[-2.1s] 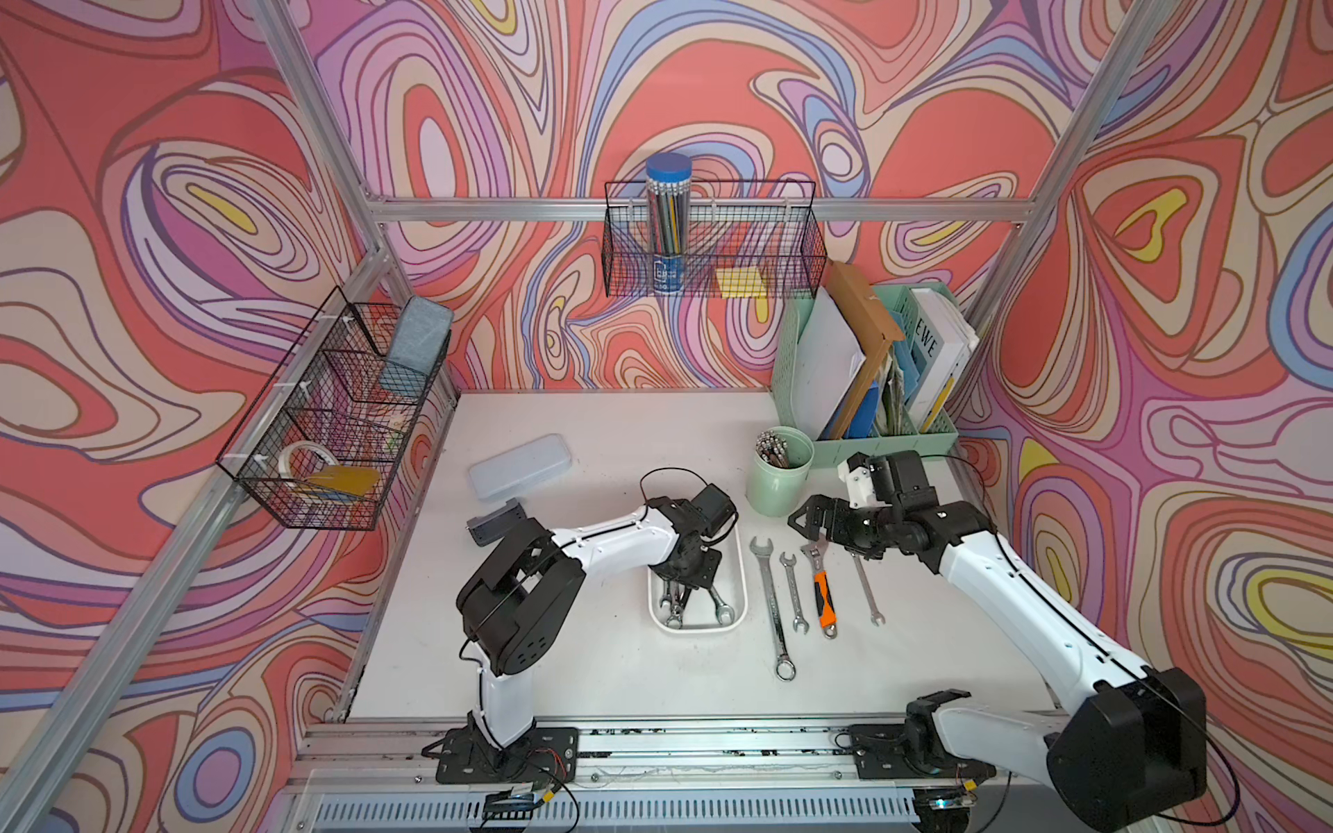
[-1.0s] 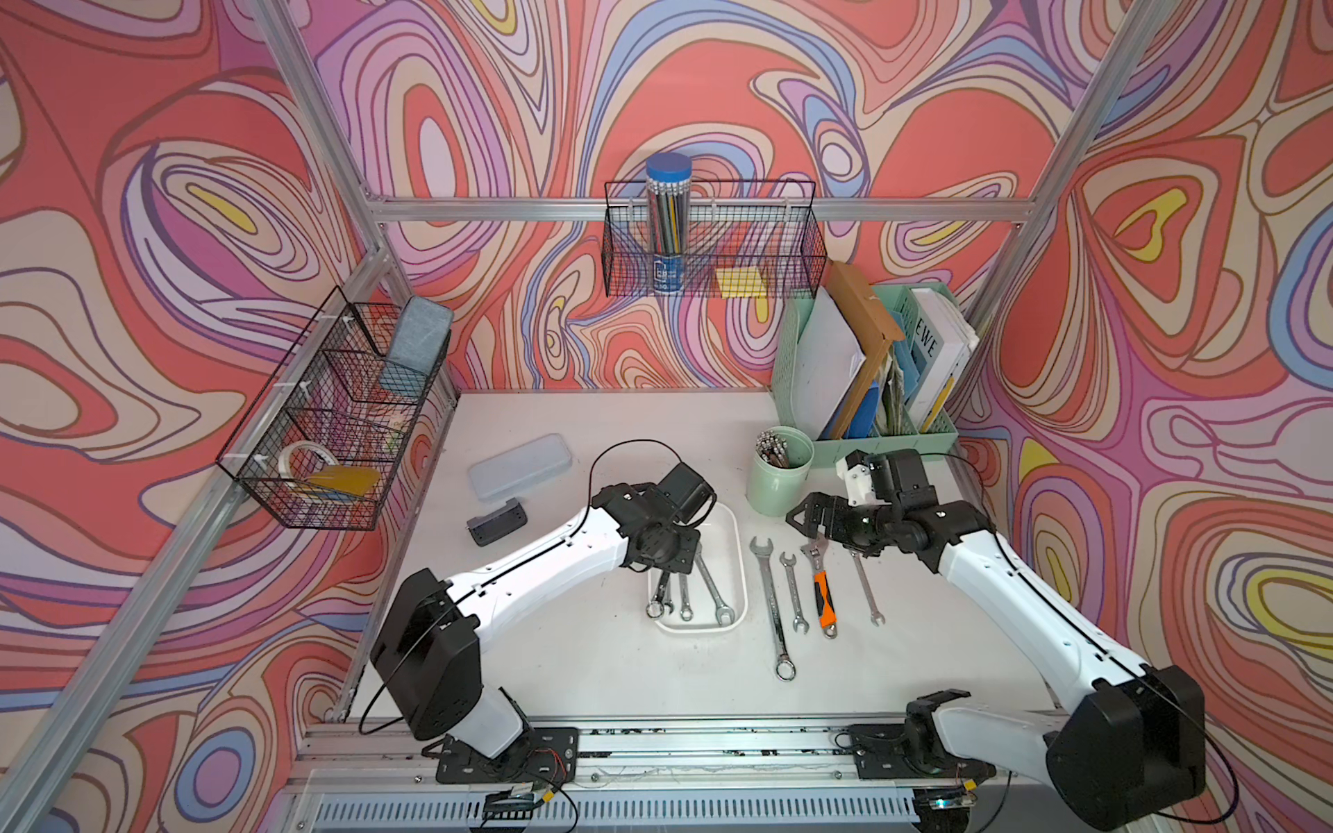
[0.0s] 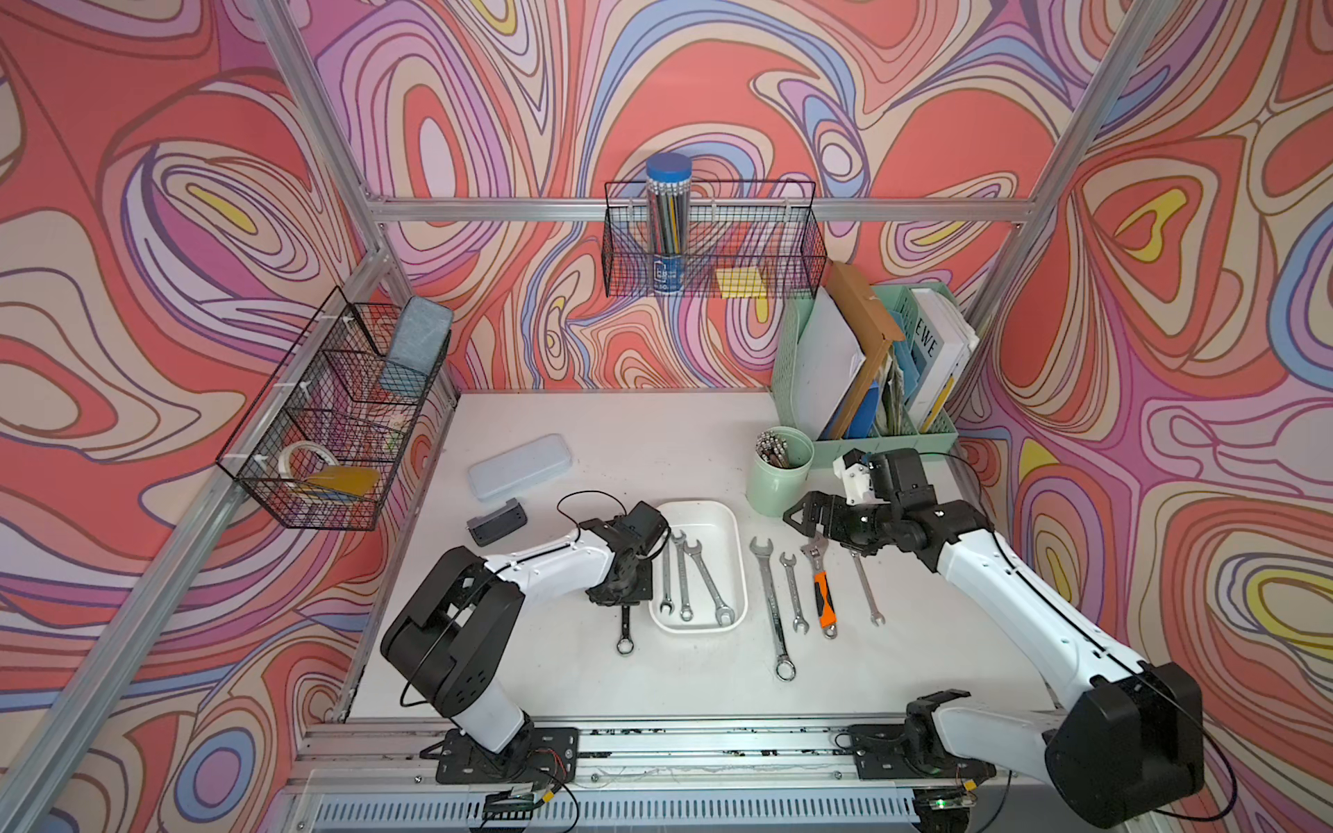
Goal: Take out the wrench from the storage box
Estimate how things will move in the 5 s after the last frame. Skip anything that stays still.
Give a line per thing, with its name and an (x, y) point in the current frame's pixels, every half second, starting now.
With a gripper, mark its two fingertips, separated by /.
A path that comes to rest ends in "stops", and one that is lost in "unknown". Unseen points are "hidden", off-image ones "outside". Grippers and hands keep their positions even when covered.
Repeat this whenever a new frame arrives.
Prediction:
robot's left gripper: (624, 595)/(631, 595) (621, 593)/(637, 593) (646, 543)/(667, 544) (695, 572)/(715, 574) (700, 575)/(720, 576) (707, 572)/(715, 572) (703, 568)/(712, 569) (706, 570)/(711, 570) (697, 570)/(703, 572) (694, 552)/(699, 553) (665, 536)/(671, 537)

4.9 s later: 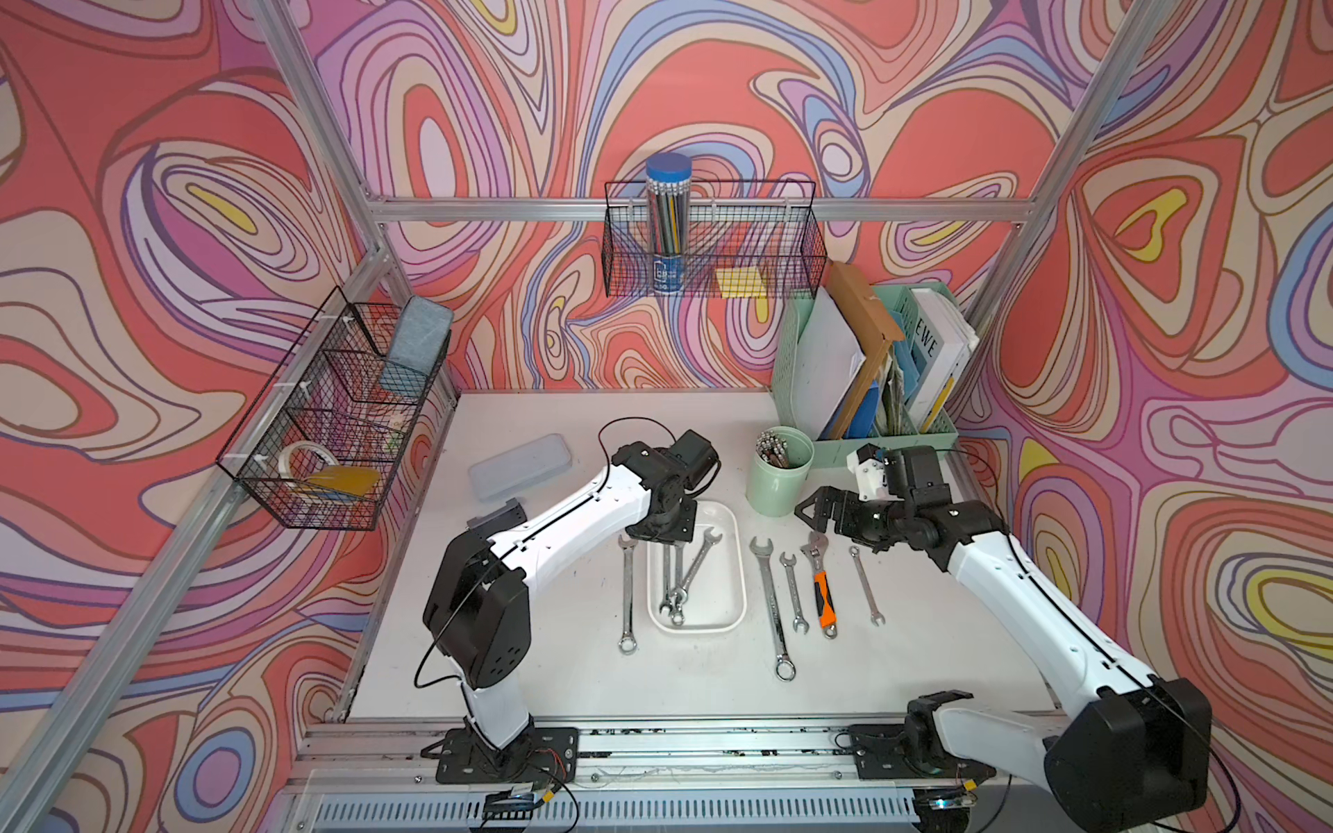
silver open-end wrench: (694, 571) (694, 571) (694, 571) (695, 569) (681, 556) (626, 542) (606, 577) stops
robot's left gripper: (665, 535)/(667, 535) (689, 558)/(706, 563) (690, 565)/(707, 572) (697, 569)/(702, 571) (695, 548)/(701, 550) (619, 541)/(626, 542) (603, 582)/(610, 582) (602, 582)/(612, 581) (599, 573)/(619, 572) (672, 550)/(693, 551) (675, 572)/(693, 574)

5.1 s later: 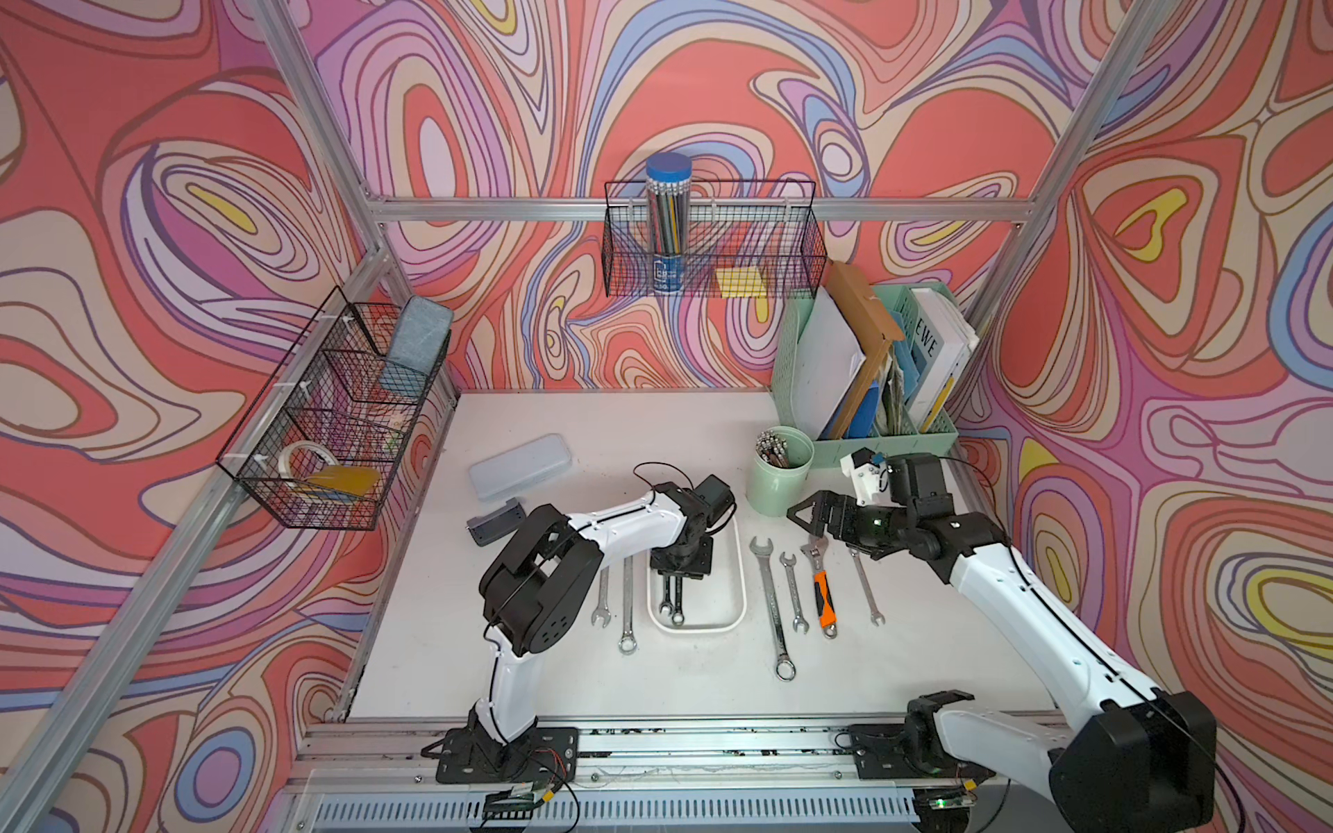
medium silver combination wrench: (677, 579) (681, 579) (685, 579) (685, 578) (683, 568) (646, 556) (589, 583) stops
robot's left gripper: (675, 571)/(693, 573) (679, 573)/(695, 574) (685, 574)/(691, 575) (686, 572)/(691, 573) (687, 556)/(692, 557) (646, 542)/(651, 542) (590, 571)/(595, 571) (584, 577)/(589, 577) (575, 576)/(593, 577) (634, 538)/(657, 539) (667, 562)/(688, 565)

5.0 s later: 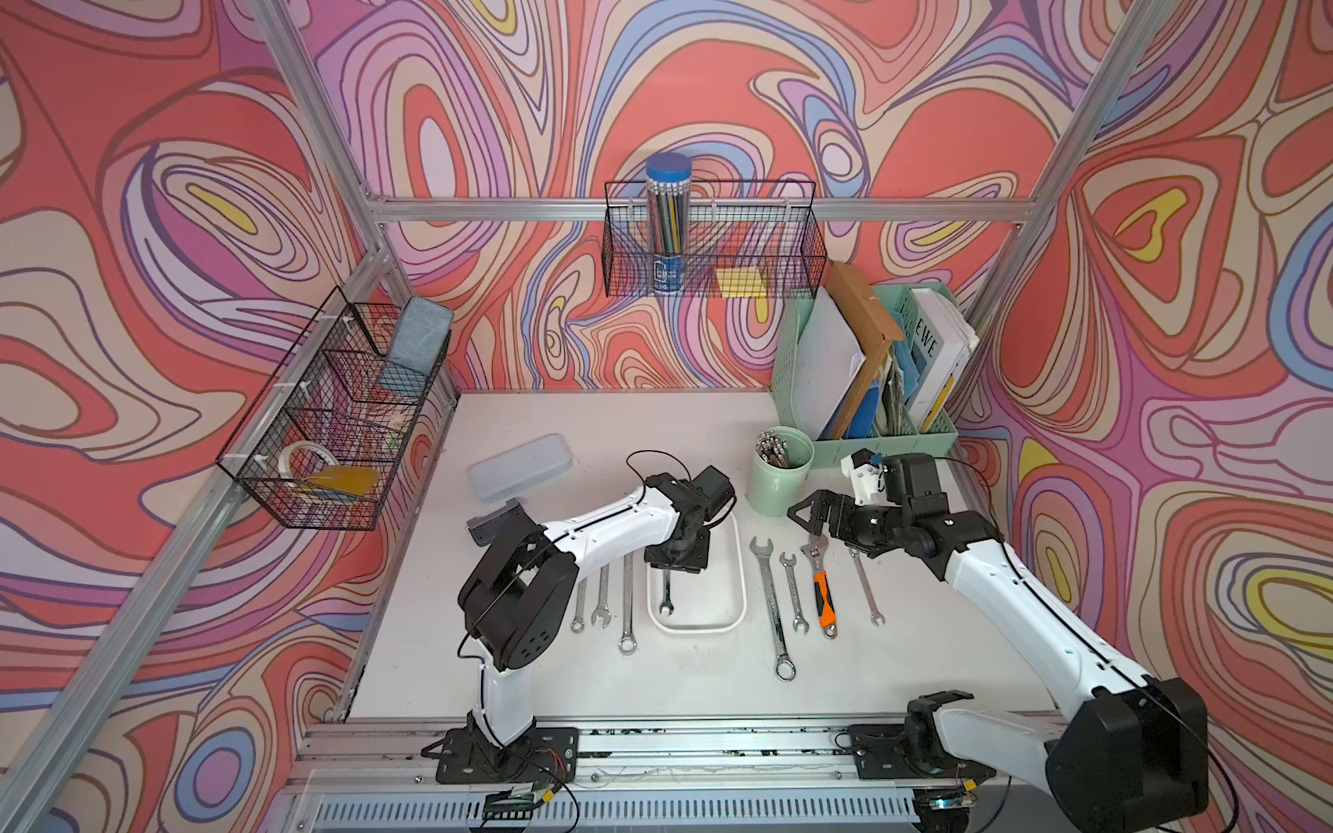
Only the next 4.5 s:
small silver wrench: (666, 573) (664, 573) (678, 575) (683, 575) (681, 575) (671, 542) (593, 565) (562, 577) stops
robot's left gripper: (667, 562)/(688, 565) (663, 571)/(684, 572) (675, 576)/(691, 576) (682, 575)/(689, 576) (681, 573)/(686, 573) (675, 536)/(680, 536) (585, 560)/(590, 560) (562, 575)/(567, 574) (558, 579)/(566, 579) (553, 571)/(575, 569)

